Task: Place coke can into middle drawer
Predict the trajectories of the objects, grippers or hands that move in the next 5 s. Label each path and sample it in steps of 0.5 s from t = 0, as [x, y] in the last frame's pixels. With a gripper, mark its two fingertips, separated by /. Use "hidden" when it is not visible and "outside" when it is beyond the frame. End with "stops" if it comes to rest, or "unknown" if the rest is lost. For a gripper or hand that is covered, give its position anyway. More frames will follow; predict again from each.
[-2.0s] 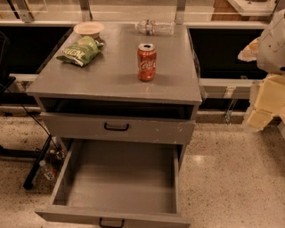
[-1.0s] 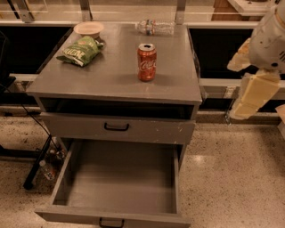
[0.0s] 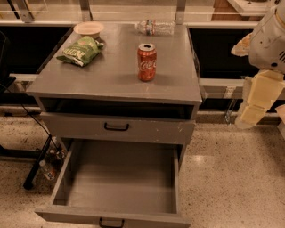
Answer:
robot gripper: [243, 126]/[233, 52] [221, 115]/[216, 53] [186, 93]/[189, 43] [176, 91]/[177, 46] [174, 91]/[175, 49] [170, 88]/[171, 57] [167, 87]/[168, 59] [160, 80]/[161, 55] [154, 73]/[154, 53] [143, 69]/[144, 48] [138, 67]/[138, 46]

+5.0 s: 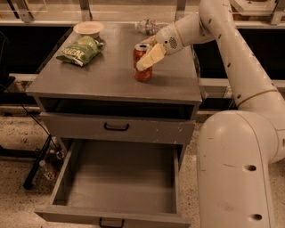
red coke can: [143, 63] [139, 63] [135, 64] [135, 65] [134, 65] [134, 65] [134, 65] [144, 59] [163, 57] [180, 61] [183, 75]
robot gripper: [138, 67]/[138, 46] [134, 69]/[134, 49] [129, 71]/[130, 51] [128, 69]/[130, 52] [127, 67]/[129, 53] [126, 65]/[128, 54] [125, 65]/[128, 53] [135, 59]/[138, 47] [154, 57]/[157, 43] [169, 61]/[173, 46] [172, 76]/[176, 60]

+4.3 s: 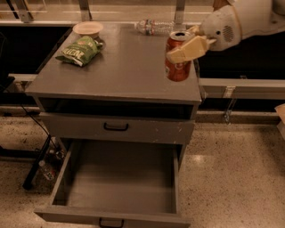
red coke can: [179, 56] [182, 71] [186, 85] [187, 101] [183, 119] [179, 136] [172, 147] [162, 153] [156, 152] [151, 146] [149, 146]
robot gripper: [168, 57]/[172, 42] [171, 71]/[175, 56] [174, 86]/[179, 70] [175, 102]/[179, 85] [172, 120]/[175, 104] [170, 138]/[171, 122] [163, 148]/[164, 132] [154, 154]/[154, 139] [149, 153]/[149, 140] [145, 147]/[144, 134] [144, 147]/[143, 134]

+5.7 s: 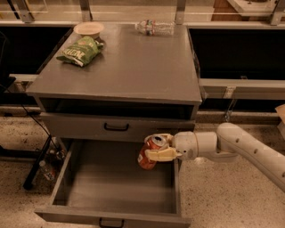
red coke can: [151, 152] [150, 156] [149, 161] [148, 164] [147, 167] [146, 167] [144, 173] [145, 171] [145, 170] [145, 171] [144, 173]
robot gripper: [146, 153]/[146, 140] [145, 156]/[145, 144] [144, 162]/[144, 150] [142, 166]/[143, 153] [141, 171]/[142, 157] [139, 172]/[141, 156] [138, 177]/[140, 162] [138, 177]/[141, 160] [138, 177]/[141, 160] [137, 178]/[140, 160] [136, 180]/[140, 162]

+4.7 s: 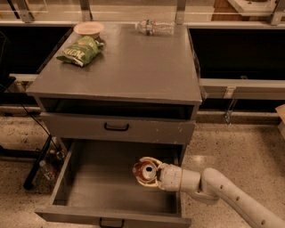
red coke can: [145, 171] [144, 174] [140, 182] [140, 182] [140, 182] [140, 182] [139, 182] [139, 183] [137, 184] [136, 184] [134, 183]
robot gripper: [137, 178]/[140, 160] [136, 181]/[140, 163] [133, 189]/[135, 171] [132, 189]/[135, 171] [132, 189]/[135, 171] [131, 189]/[134, 170] [131, 189]/[134, 170] [130, 190]/[134, 170] [130, 191]/[132, 171] stops

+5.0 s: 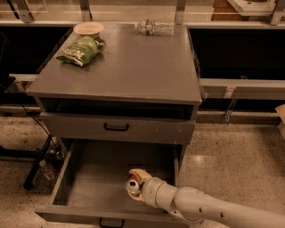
red coke can: [134, 183] [131, 182] [126, 184] [120, 187] [117, 188] [114, 187] [112, 187] stops
robot gripper: [128, 191]/[130, 171] [125, 189]/[127, 170] [120, 191]/[122, 172] [114, 194]/[116, 176] [111, 195]/[112, 177] [109, 195]/[110, 177] [108, 195]/[107, 177] [108, 195]/[108, 176] [108, 196]/[107, 177] [108, 196]/[106, 177] [108, 197]/[106, 179]

